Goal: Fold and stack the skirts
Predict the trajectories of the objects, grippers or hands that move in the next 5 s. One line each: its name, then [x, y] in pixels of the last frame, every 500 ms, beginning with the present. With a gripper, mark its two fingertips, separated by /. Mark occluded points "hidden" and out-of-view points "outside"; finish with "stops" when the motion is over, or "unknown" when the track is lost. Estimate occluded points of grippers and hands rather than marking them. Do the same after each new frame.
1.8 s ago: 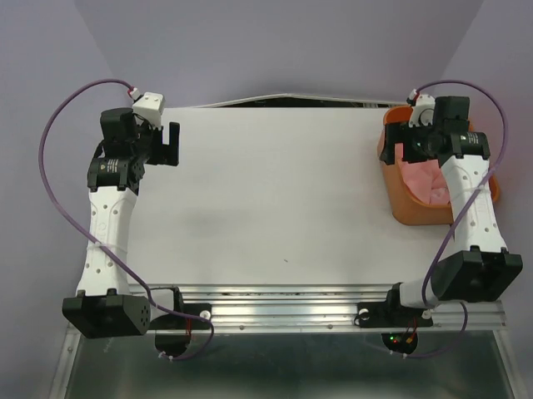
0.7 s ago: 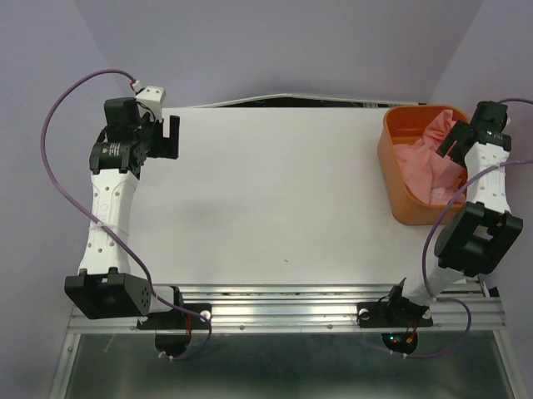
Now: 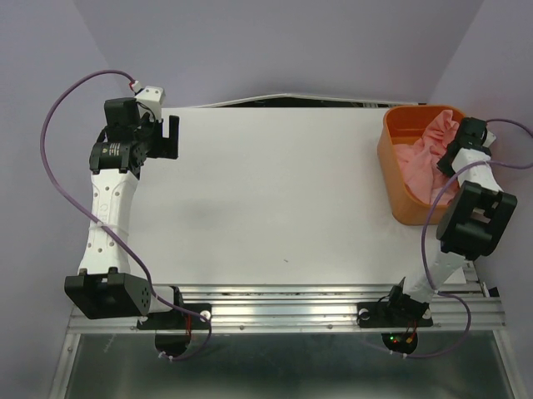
pink pleated skirt: [432, 163] [448, 133] [427, 104] [324, 120] [236, 188] [248, 207] [259, 211] [259, 211] [257, 209] [258, 201] [265, 190]
robot's left gripper: [144, 141]/[175, 145] [145, 134]/[176, 138] [150, 126]/[180, 128] [136, 120]/[166, 118] [129, 132]/[159, 132] [146, 166]/[170, 171] [162, 194]/[179, 195] [169, 204]/[184, 203] [171, 205]/[186, 203] [174, 194]/[191, 189] [182, 185]/[195, 189]
robot's right gripper: [449, 174]/[452, 175] [478, 94]/[478, 94] outside outside [253, 141]/[253, 141] [300, 189]/[322, 172] [269, 163]/[283, 151] [244, 181]/[257, 170] [243, 182]/[243, 182] [242, 145]/[242, 145] [255, 136]/[255, 135]

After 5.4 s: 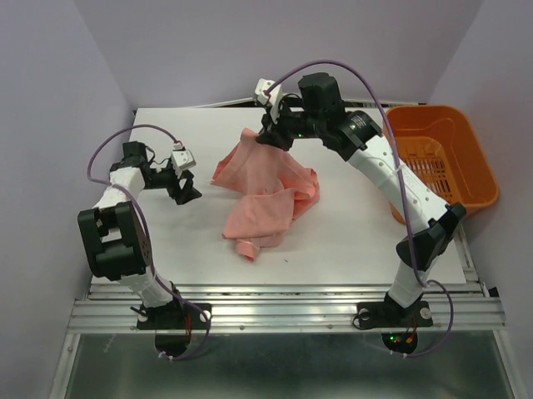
pink pleated skirt: [266, 190] [266, 190] [273, 185] [274, 181] [274, 173] [273, 116] [276, 121] [273, 127] [278, 128] [275, 135] [280, 160]
robot's left gripper: [194, 176]/[202, 194] [215, 167]/[222, 181] [221, 171]/[228, 185] [231, 166]/[239, 181] [233, 162]/[233, 162] [188, 61]/[188, 61] [212, 110]/[212, 110] [202, 91]/[202, 91] [198, 93]/[198, 93] [199, 94]/[199, 94] [193, 126]/[193, 126]
robot's right gripper: [256, 137]/[256, 137] [256, 136]/[257, 135] [261, 127]/[262, 127] [262, 125]/[262, 124] [275, 114]/[275, 114] [323, 70]/[324, 69] [341, 71]/[341, 71] [336, 76]/[336, 76] [334, 77]/[335, 77] [335, 77]/[335, 77] [348, 111]/[348, 111]

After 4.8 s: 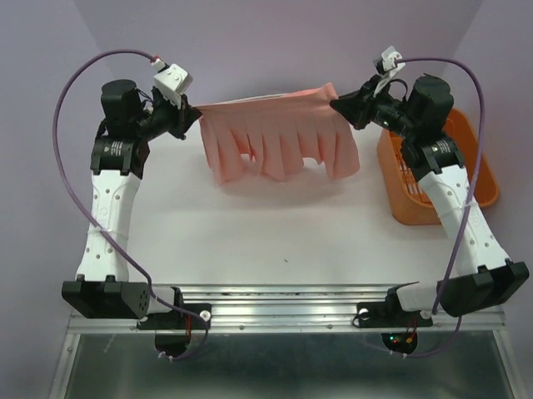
pink pleated skirt: [279, 134] [280, 198] [264, 202] [261, 201] [261, 201] [261, 201] [265, 201] [266, 201] [261, 203] [257, 211] [268, 201]
robot's left gripper: [197, 111]/[197, 111] [194, 140]/[194, 140] [185, 133]/[201, 137] [179, 146]/[194, 150] [187, 194]/[198, 195] [176, 206]/[189, 207] [208, 201]/[208, 201] [212, 203]/[222, 209] [183, 193]/[193, 197] [195, 220]/[195, 221] [206, 186]/[209, 188]
robot's right gripper: [338, 96]/[338, 96] [355, 128]/[355, 128] [335, 122]/[359, 118] [317, 136]/[332, 130] [317, 188]/[325, 183] [314, 215]/[320, 211] [314, 217]/[320, 213] [314, 219]/[320, 215] [312, 228]/[318, 224] [300, 246]/[306, 243] [296, 194]/[303, 190]

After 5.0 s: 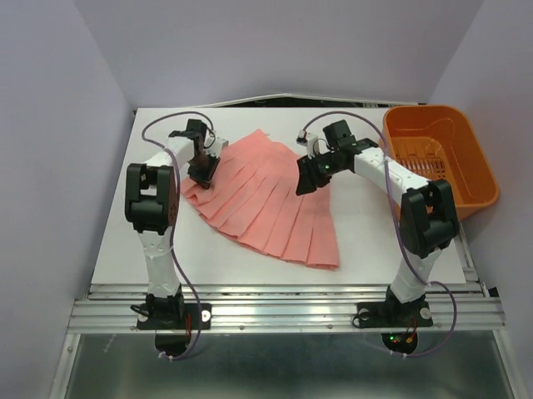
pink pleated skirt: [268, 201] [269, 198] [274, 199] [272, 199] [262, 197] [262, 197] [264, 216] [264, 216] [269, 225] [270, 232] [270, 232]
robot's left gripper: [206, 186]/[209, 188] [208, 147]/[217, 151] [229, 198]/[236, 209] [234, 221]/[237, 228] [209, 189]/[215, 198] [251, 241]/[253, 254] [234, 190]/[241, 198] [234, 214]/[239, 221] [242, 245]/[244, 251] [239, 139]/[246, 150] [223, 155]/[231, 161]
robot's right gripper: [296, 194]/[303, 190] [292, 233]/[300, 229] [295, 188]/[305, 184] [312, 202]/[328, 194] [304, 217]/[318, 213] [305, 219]/[316, 217] [302, 254]/[310, 249] [300, 207]/[309, 202] [306, 228]/[313, 221] [305, 162]/[316, 153] [310, 161]/[320, 154]

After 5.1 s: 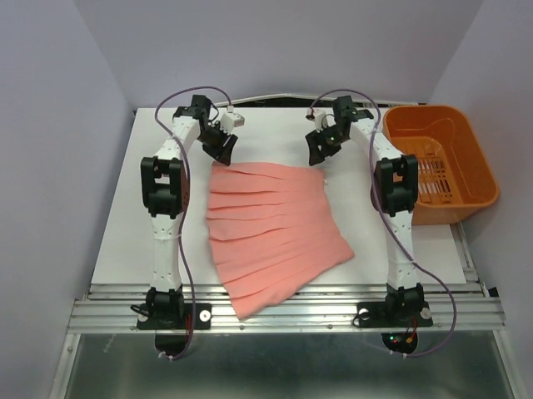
pink pleated skirt: [270, 232] [270, 233] [270, 233] [264, 216] [263, 187] [266, 198] [279, 211] [282, 213] [285, 211] [285, 212] [287, 218]
robot's left gripper: [222, 158]/[230, 164] [217, 169]/[224, 175] [221, 173]/[221, 173] [214, 137]/[214, 137] [208, 103]/[208, 103] [207, 139]/[207, 139] [232, 211]/[232, 211] [236, 226]/[236, 226] [239, 216]/[239, 216] [237, 197]/[237, 197] [243, 244]/[243, 244]
robot's right gripper: [310, 164]/[320, 157] [308, 176]/[315, 170] [312, 176]/[313, 174] [311, 158]/[311, 158] [313, 134]/[313, 134] [319, 143]/[319, 143] [333, 187]/[333, 187] [335, 202]/[335, 202] [336, 200]/[336, 200] [339, 165]/[339, 165] [346, 223]/[346, 223]

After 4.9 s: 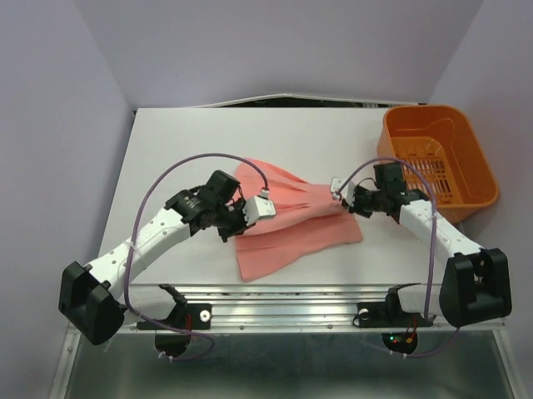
pink pleated skirt: [287, 219] [286, 213] [279, 188] [274, 172] [276, 171] [276, 171] [276, 170] [275, 171] [274, 171] [274, 173] [274, 176]
robot's left gripper: [242, 232]/[242, 232] [245, 252]/[245, 252] [234, 175]/[234, 176] [203, 160]/[217, 163] [244, 198]/[253, 194] [262, 199]/[267, 195] [261, 205]/[264, 204] stops
robot's right gripper: [346, 205]/[346, 205] [343, 233]/[343, 233] [316, 224]/[316, 224] [284, 219]/[292, 215] [283, 190]/[292, 187] [275, 202]/[286, 197] [280, 205]/[281, 205] [276, 205]/[281, 202] [279, 211]/[281, 210] [278, 209]/[278, 209] [274, 216]/[274, 216]

